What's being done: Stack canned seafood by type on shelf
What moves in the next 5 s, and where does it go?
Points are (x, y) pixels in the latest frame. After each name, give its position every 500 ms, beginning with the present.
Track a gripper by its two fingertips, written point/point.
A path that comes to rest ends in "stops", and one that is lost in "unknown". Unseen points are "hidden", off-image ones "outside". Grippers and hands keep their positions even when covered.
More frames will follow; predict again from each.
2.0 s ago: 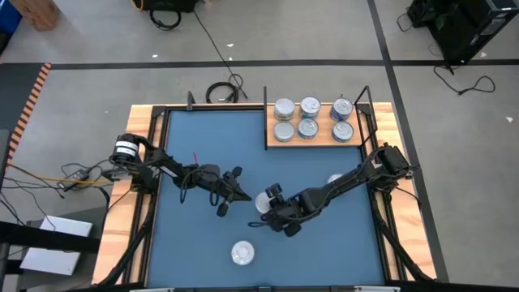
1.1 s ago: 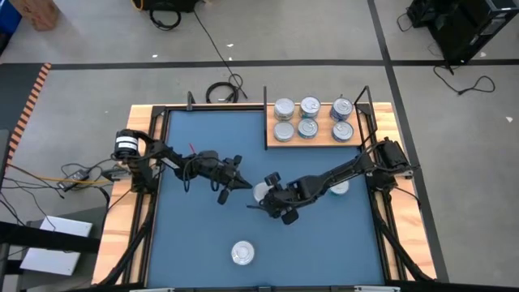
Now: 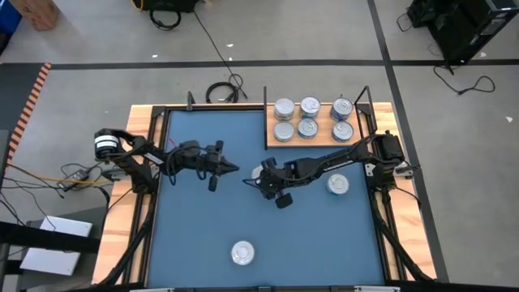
silver seafood can: (261, 176) (261, 186) (260, 184) (258, 183) (257, 183) (256, 182) (256, 184) (257, 184) (256, 185) (250, 189) (248, 189)
robot's left gripper: (240, 169)/(240, 169) (239, 173)/(239, 173) (239, 176)/(239, 176) (239, 175)/(239, 176) (239, 175)/(239, 175) (239, 176)/(239, 176) (239, 175)/(239, 175) (243, 176)/(243, 176) (250, 180)/(250, 180) stops
robot's right gripper: (267, 188)/(267, 188) (262, 189)/(262, 189) (265, 196)/(263, 190) (262, 194)/(261, 193) (258, 190)/(258, 190) (256, 189)/(256, 189) (257, 190)/(257, 190) (266, 178)/(266, 178) (268, 182)/(268, 182) (263, 192)/(263, 192) (263, 197)/(262, 192)

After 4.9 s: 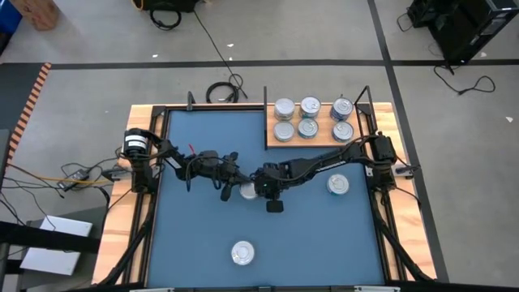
silver seafood can: (249, 189) (246, 190) (246, 189) (246, 187) (251, 183) (252, 181) (251, 180) (248, 180) (246, 182) (252, 192) (255, 198)
robot's left gripper: (251, 181)/(251, 181) (251, 183)/(251, 183) (250, 182)/(249, 183) (248, 180)/(248, 180) (248, 180)/(248, 180) (247, 171)/(247, 171) (247, 169)/(247, 169) (247, 171)/(247, 171) (248, 177)/(248, 177) (248, 178)/(248, 179) (249, 182)/(249, 182)
robot's right gripper: (263, 195)/(263, 191) (260, 202)/(258, 193) (255, 200)/(252, 192) (254, 195)/(253, 193) (255, 190)/(255, 190) (259, 188)/(258, 185) (261, 194)/(260, 193) (254, 186)/(254, 186) (248, 178)/(248, 178) (251, 173)/(252, 168) (262, 199)/(261, 194)

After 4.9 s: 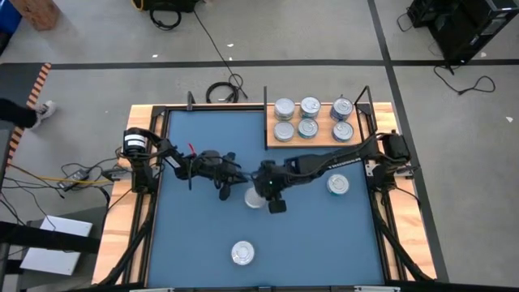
silver seafood can: (255, 198) (255, 197) (255, 197) (254, 195) (251, 193) (248, 190) stops
robot's right gripper: (260, 196)/(259, 188) (266, 210)/(266, 210) (264, 211)/(264, 210) (261, 208)/(261, 208) (254, 199)/(254, 199) (251, 190)/(251, 190) (252, 192)/(252, 187) (252, 195)/(252, 182) stops

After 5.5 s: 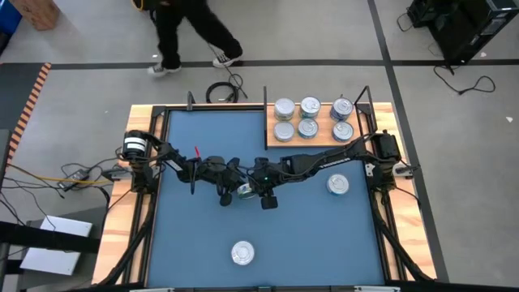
silver seafood can: (247, 190) (250, 182) (263, 171) (282, 161) (289, 141) (288, 130) stops
robot's right gripper: (252, 192)/(251, 184) (255, 187)/(254, 179) (268, 174)/(268, 166) (286, 166)/(287, 158) (294, 147)/(295, 141) (292, 134)/(292, 128) (291, 132)/(291, 124) (285, 135)/(289, 120) (285, 141)/(290, 126) (282, 139)/(288, 125) (283, 152)/(287, 139)

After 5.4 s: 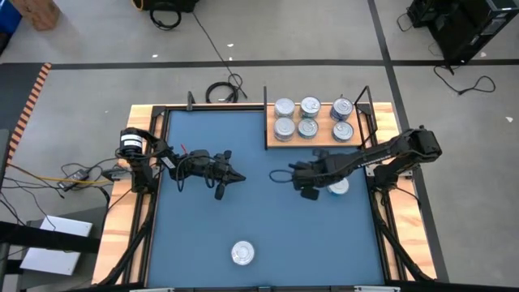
teal-labelled seafood can: (338, 184) (338, 184) (338, 184) (314, 193) (306, 197) (299, 198) (292, 200) (287, 200) (287, 199) (287, 198) (290, 189)
robot's right gripper: (306, 172)/(307, 170) (332, 179)/(332, 179) (340, 180)/(340, 180) (319, 190)/(319, 190) (318, 187)/(318, 187) (321, 192)/(321, 192) (300, 210)/(301, 209) (291, 218)/(291, 210) (289, 216)/(288, 208) (288, 209)/(288, 208) (290, 201)/(290, 201)

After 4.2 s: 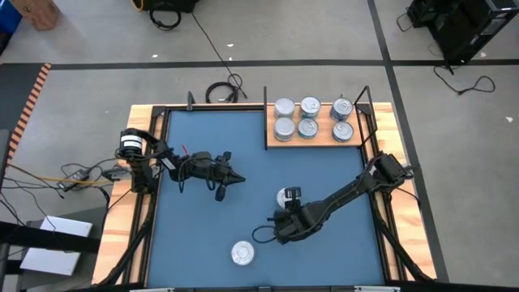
teal-labelled seafood can: (287, 199) (287, 197) (292, 183) (300, 167) (307, 149) (311, 135) (311, 127) (311, 125) (310, 123) stops
robot's right gripper: (288, 212)/(288, 207) (289, 208)/(289, 207) (293, 194)/(293, 194) (301, 178)/(301, 178) (309, 161)/(309, 161) (312, 147)/(312, 147) (314, 138)/(314, 138) (315, 132)/(315, 132) (314, 132)/(314, 132) (308, 130)/(308, 130) (308, 127)/(308, 127)

